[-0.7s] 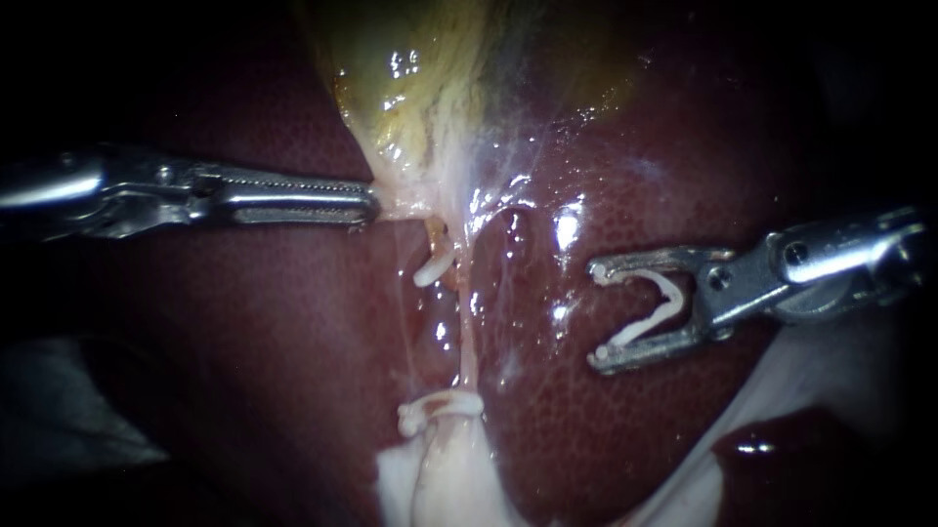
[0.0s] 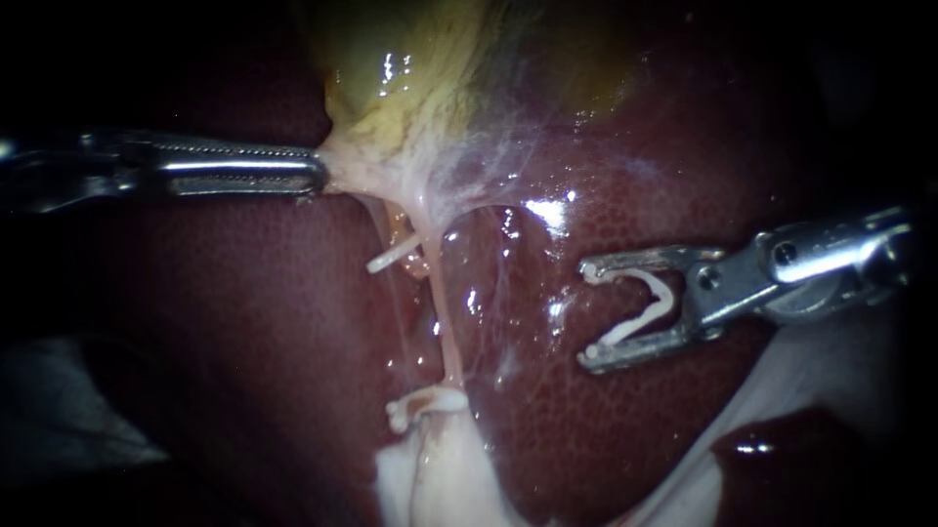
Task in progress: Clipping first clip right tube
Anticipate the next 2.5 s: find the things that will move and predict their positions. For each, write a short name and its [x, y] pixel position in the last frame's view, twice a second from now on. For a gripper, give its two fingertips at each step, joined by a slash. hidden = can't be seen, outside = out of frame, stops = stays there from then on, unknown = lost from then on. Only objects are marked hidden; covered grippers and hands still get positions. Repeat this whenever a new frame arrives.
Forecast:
white surgical clip: [633, 309] [567, 322] [501, 334] [464, 363] [452, 383] [444, 389]
right gripper: [580, 268]/[580, 362] [518, 286]/[515, 369] [455, 305]/[450, 376] [415, 341]/[415, 405] [402, 372]/[405, 419] [396, 392]/[399, 414]

